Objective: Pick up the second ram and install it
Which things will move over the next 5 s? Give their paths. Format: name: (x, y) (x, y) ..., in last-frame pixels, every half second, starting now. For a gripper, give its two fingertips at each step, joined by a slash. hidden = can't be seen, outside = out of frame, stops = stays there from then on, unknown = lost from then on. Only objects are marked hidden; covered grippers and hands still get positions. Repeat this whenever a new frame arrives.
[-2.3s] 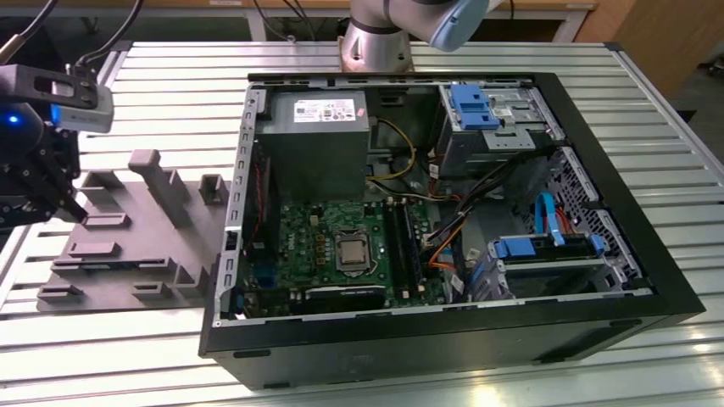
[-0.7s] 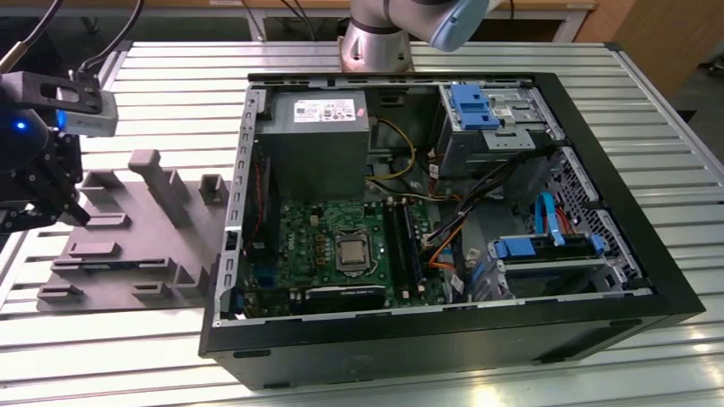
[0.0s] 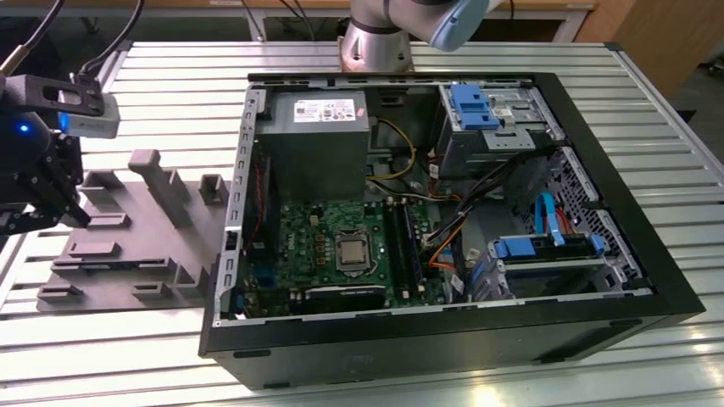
gripper: (81, 229)/(80, 229) (81, 230)/(81, 230) (82, 232)/(82, 233) (83, 236)/(83, 236) (85, 239)/(85, 239) (86, 242)/(86, 242) (88, 245)/(87, 246) (89, 248)/(88, 249) (91, 250)/(91, 251) (94, 252)/(94, 252) (96, 254)/(96, 255)

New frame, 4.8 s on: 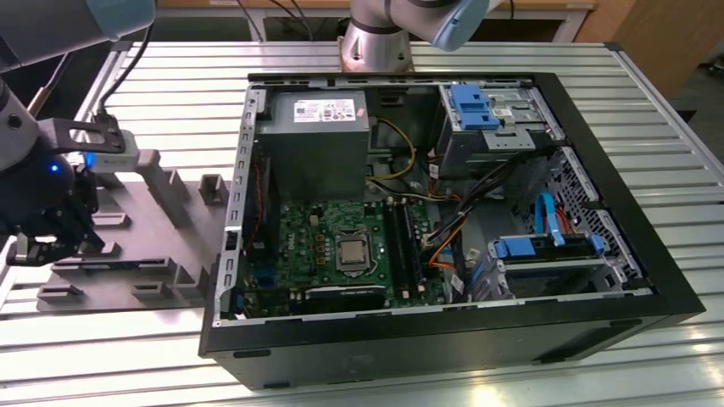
gripper: (95, 253)/(95, 254) (96, 256)/(96, 256) (98, 259)/(98, 259) (99, 261)/(99, 261) (100, 263)/(100, 263) (101, 264)/(101, 264) (102, 264)/(101, 264) (103, 260)/(100, 268) (105, 254)/(98, 274) stops

